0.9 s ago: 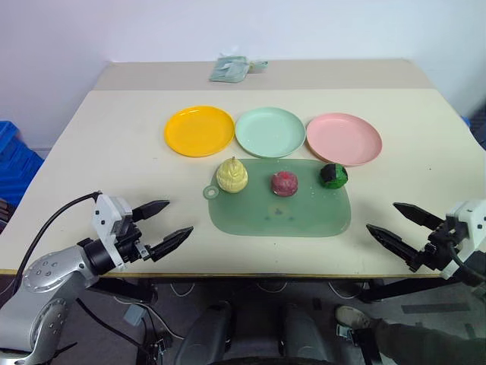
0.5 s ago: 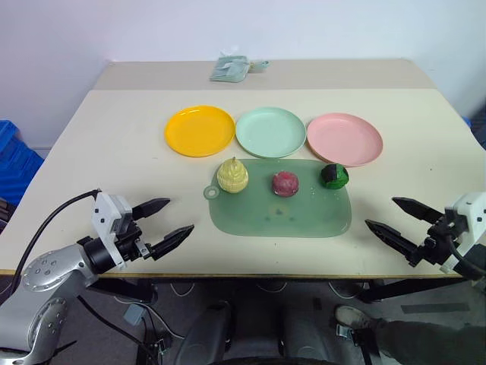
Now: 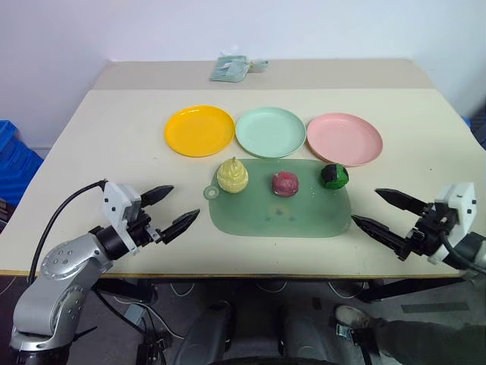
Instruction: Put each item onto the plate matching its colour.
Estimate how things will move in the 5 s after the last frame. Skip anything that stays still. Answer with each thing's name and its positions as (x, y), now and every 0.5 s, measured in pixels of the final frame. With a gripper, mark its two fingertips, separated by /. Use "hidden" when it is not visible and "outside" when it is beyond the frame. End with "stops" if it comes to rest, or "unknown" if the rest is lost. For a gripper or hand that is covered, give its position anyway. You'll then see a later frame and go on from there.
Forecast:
yellow pear: (232, 176) (234, 175) (235, 173) (212, 147) (189, 120) (176, 111) (192, 131) (206, 132) stops
dark red round fruit: (285, 183) (285, 183) (285, 183) (285, 183) (285, 183) (285, 183) (284, 183) (281, 182) (283, 182) (286, 162) (307, 93)
left gripper: (174, 186)/(200, 209) (200, 169)/(225, 188) (223, 155)/(248, 171) (202, 134)/(227, 143) (181, 112)/(206, 115) (168, 101)/(193, 99) (176, 116)/(206, 118) (173, 163)/(198, 187) (175, 176)/(198, 203) (175, 174)/(199, 201) (179, 170)/(204, 198)
right gripper: (374, 190)/(351, 216) (344, 184)/(326, 214) (320, 178)/(305, 211) (319, 175)/(303, 208) (319, 172)/(301, 204) (318, 165)/(298, 197) (312, 154)/(289, 182) (287, 153)/(267, 179) (278, 163)/(262, 183) (281, 148)/(269, 163) (303, 77)/(287, 90)

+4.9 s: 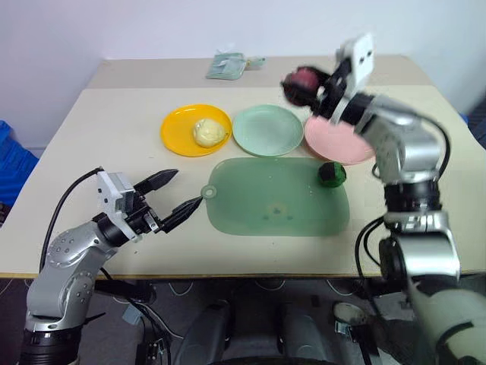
yellow pear: (209, 132) (196, 134) (198, 134) (201, 133) stops
dark red round fruit: (301, 84) (331, 125) (330, 131) (328, 136) (325, 141) stops
green round vegetable: (332, 174) (320, 170) (323, 171) (325, 172) (327, 173) (326, 173) (302, 148) (274, 138) (275, 135) (282, 131) (283, 131)
left gripper: (178, 170)/(204, 196) (183, 174)/(208, 204) (189, 173)/(211, 203) (194, 172)/(214, 203) (199, 173)/(216, 205) (196, 181)/(213, 213) (190, 181)/(211, 212) (168, 173)/(197, 198) (153, 160)/(189, 182) (158, 160)/(191, 181) (163, 168)/(193, 188)
right gripper: (298, 68)/(281, 83) (327, 114)/(313, 121) (327, 127)/(311, 136) (328, 140)/(309, 151) (329, 155)/(308, 167) (324, 162)/(305, 171) (297, 137)/(282, 145) (275, 115)/(255, 125) (284, 99)/(258, 115) (339, 130)/(311, 150) (379, 165)/(349, 184)

